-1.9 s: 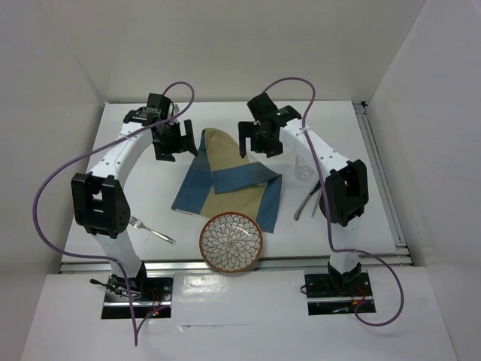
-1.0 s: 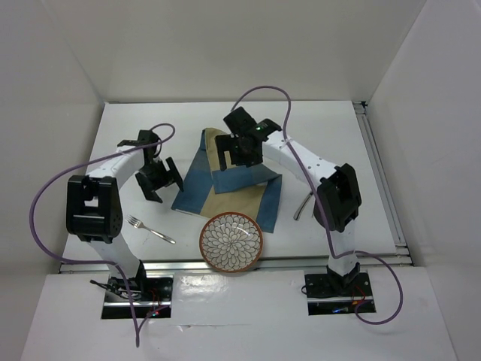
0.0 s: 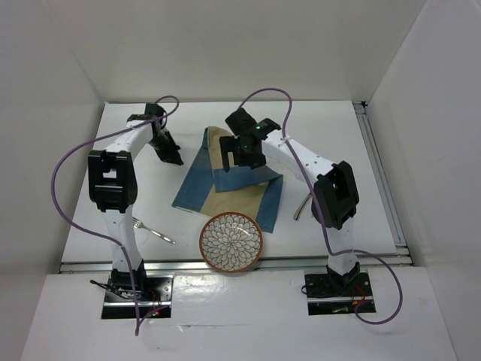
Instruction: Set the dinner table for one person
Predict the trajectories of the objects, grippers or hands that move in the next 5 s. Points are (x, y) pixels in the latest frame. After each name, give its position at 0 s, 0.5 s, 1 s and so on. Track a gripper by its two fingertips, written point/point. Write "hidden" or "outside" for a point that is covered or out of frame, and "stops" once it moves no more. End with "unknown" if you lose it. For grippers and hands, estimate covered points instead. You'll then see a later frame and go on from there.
blue and tan cloth placemat: (228, 181) (229, 180) (230, 179) (231, 178) (231, 178) (236, 176) (232, 164) (232, 162) (232, 162) (231, 162) (227, 155)
robot's left gripper: (181, 164)/(181, 164) (167, 207)/(183, 195) (181, 193)/(181, 193) (178, 142)/(179, 141) (167, 196)/(183, 186) (183, 192)/(183, 192) (180, 146)/(180, 146) (165, 141)/(168, 139) (185, 184)/(189, 182) (193, 189)/(206, 180) (206, 177)/(206, 177)
robot's right gripper: (227, 170)/(251, 168) (232, 170)/(256, 168) (234, 169)/(257, 167) (235, 165)/(259, 162) (239, 162)/(262, 160) (241, 167)/(265, 164) (240, 165)/(264, 163) (224, 168)/(236, 165) (220, 168)/(232, 163) (225, 162)/(225, 162) (232, 144)/(232, 144)

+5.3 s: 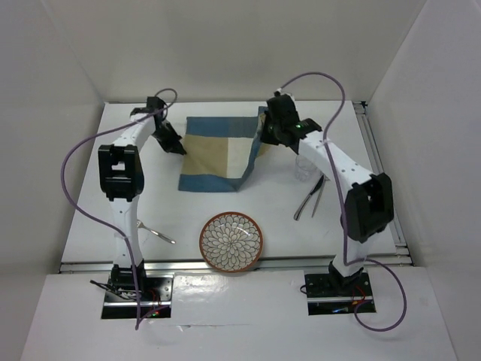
blue and tan cloth placemat: (224, 151) (216, 149) (216, 152) (223, 162) (228, 173) stops
clear drinking glass: (306, 166) hidden (306, 166) (306, 166) (306, 166) (306, 166) (306, 166) (306, 166) (300, 160) (278, 135) (274, 134)
robot's left gripper: (184, 153)/(184, 153) (158, 160)/(171, 150) (167, 160)/(168, 160) (180, 186)/(180, 186) (184, 201)/(185, 201) (178, 196)/(185, 193) (163, 166)/(181, 159) (175, 192)/(194, 188) (175, 193)/(197, 190) (178, 191)/(200, 188) (180, 197)/(202, 195)
robot's right gripper: (261, 138)/(261, 138) (261, 178)/(273, 182) (244, 167)/(244, 167) (260, 185)/(260, 185) (268, 198)/(268, 198) (270, 188)/(270, 188) (300, 148)/(323, 158) (314, 159)/(331, 168) (317, 164)/(317, 164) (289, 136)/(289, 137) (274, 133)/(290, 139)

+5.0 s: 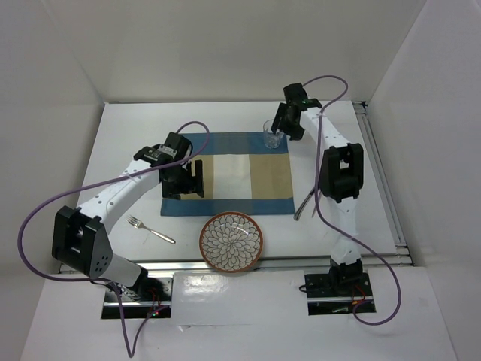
floral plate with brown rim: (231, 241) (231, 241) (231, 241) (223, 236) (223, 203) (228, 164) (228, 166) stops
silver fork: (151, 229) (151, 229) (151, 229) (151, 229) (151, 229) (151, 229) (151, 229) (151, 229) (150, 229) (154, 210) (175, 179)
robot's left gripper: (180, 197)/(202, 195) (161, 187)/(184, 181) (154, 198)/(178, 189) (151, 196)/(176, 187) (143, 197)/(167, 185) (150, 213)/(173, 200) (150, 234)/(171, 218) (150, 237)/(168, 220) (156, 233)/(163, 224) (144, 219)/(145, 218) (178, 178)/(179, 178)
robot's right gripper: (275, 133)/(290, 139) (265, 165)/(285, 169) (251, 233)/(270, 236) (244, 237)/(244, 237) (245, 186)/(246, 186) (248, 169)/(249, 169) (239, 166)/(253, 174) (240, 168)/(260, 176) (259, 170)/(281, 178) (278, 167)/(300, 176) (290, 168)/(312, 179)

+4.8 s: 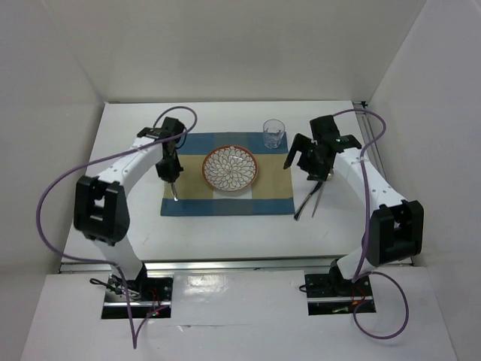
silver fork: (171, 180) (185, 179) stops
silver table knife: (309, 197) (309, 197) (309, 197) (309, 196) (305, 191) (292, 178) (271, 183) (268, 181) stops
robot's left gripper: (171, 181)/(171, 181) (184, 180)/(185, 180) (179, 181)/(192, 180) (173, 162)/(188, 160) (171, 163)/(187, 162) (171, 163)/(187, 162) (168, 162)/(183, 160) (167, 164)/(182, 162) (169, 165)/(184, 164) stops
robot's right gripper: (286, 167)/(308, 177) (304, 187)/(321, 197) (303, 194)/(314, 200) (300, 200)/(307, 203) (307, 198)/(309, 199) (286, 178)/(288, 179) (270, 188)/(272, 188) (267, 187)/(270, 187) (267, 178)/(276, 179) (312, 183)/(322, 188) (314, 189)/(322, 193)

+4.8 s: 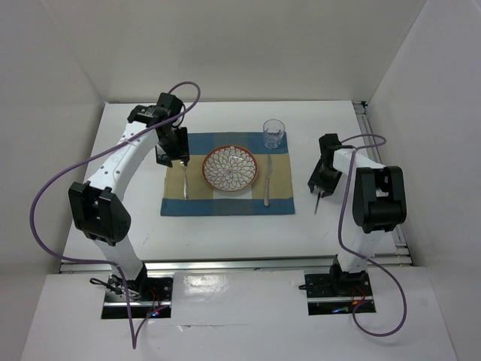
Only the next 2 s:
silver spoon: (321, 189) (308, 188) (291, 181) (278, 179) (277, 179)
robot's right gripper: (313, 191)/(323, 196) (318, 188)/(318, 188) (290, 181)/(290, 181) (277, 181)/(277, 181) (273, 172)/(293, 174)

